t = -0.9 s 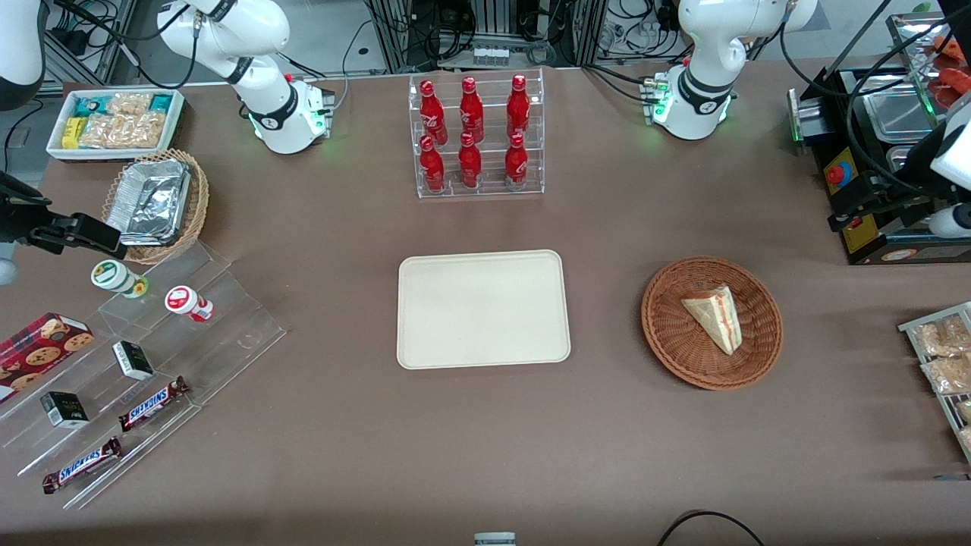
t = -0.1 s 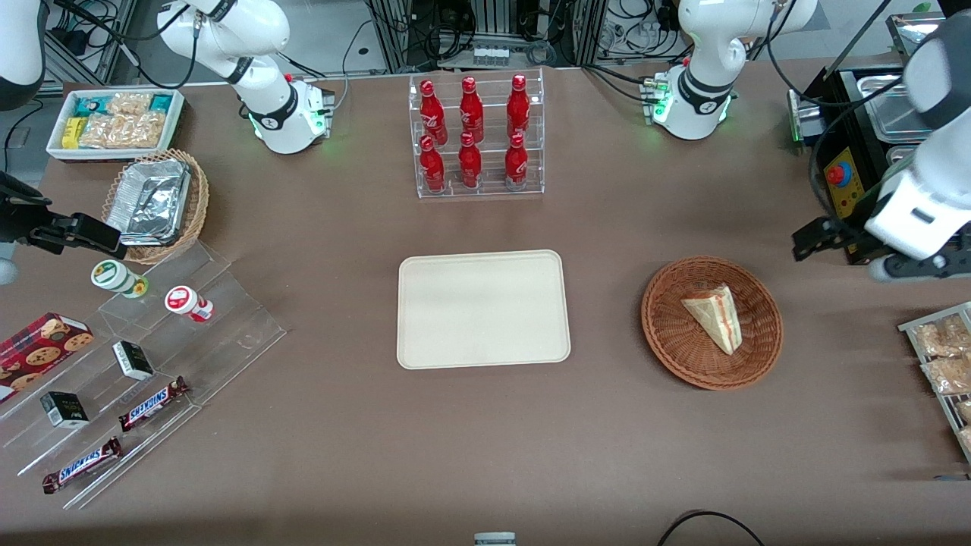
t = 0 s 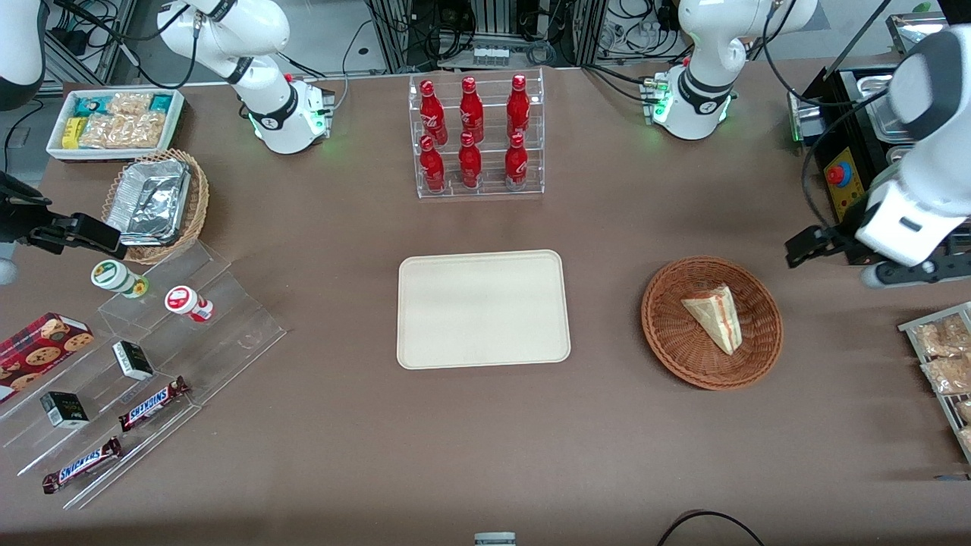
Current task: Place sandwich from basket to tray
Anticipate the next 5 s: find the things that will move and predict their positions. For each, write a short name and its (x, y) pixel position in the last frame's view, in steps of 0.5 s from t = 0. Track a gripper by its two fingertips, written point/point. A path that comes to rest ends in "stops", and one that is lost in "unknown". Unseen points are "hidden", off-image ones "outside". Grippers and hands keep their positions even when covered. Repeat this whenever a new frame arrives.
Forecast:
wrapped triangular sandwich: (716, 317) (716, 317) (716, 317) (716, 317) (716, 317) (716, 317) (716, 317) (716, 316) (670, 321) (562, 325) (497, 316)
gripper: (790, 263)/(845, 256) (746, 285)/(785, 265) (721, 290)/(757, 269) (708, 305)/(744, 285) (707, 310)/(742, 292) (704, 312)/(739, 294) (708, 312)/(729, 300) (721, 306)/(732, 301) (669, 304)/(677, 301) (545, 308)/(553, 306) (491, 293)/(498, 293)

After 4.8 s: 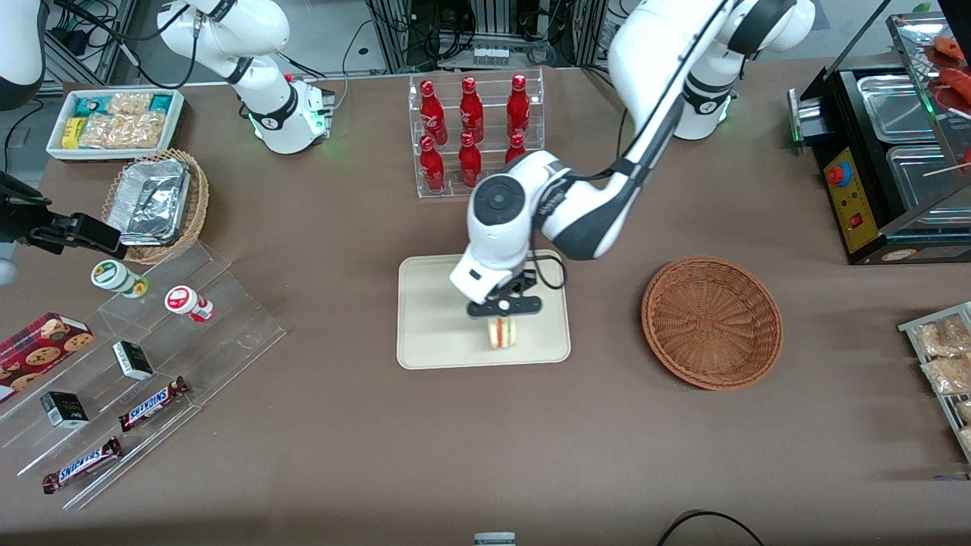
wrapped triangular sandwich: (501, 318) (490, 311) (479, 304) stops
gripper: (497, 298)/(504, 297) (482, 293)/(489, 294) (478, 288)/(484, 287) (477, 288)/(487, 287) (456, 294)/(495, 292) (483, 299)/(531, 291) (570, 294)/(623, 278) (695, 255)/(754, 243) (783, 221)/(846, 216) (796, 204)/(858, 201) (811, 222)/(875, 219)

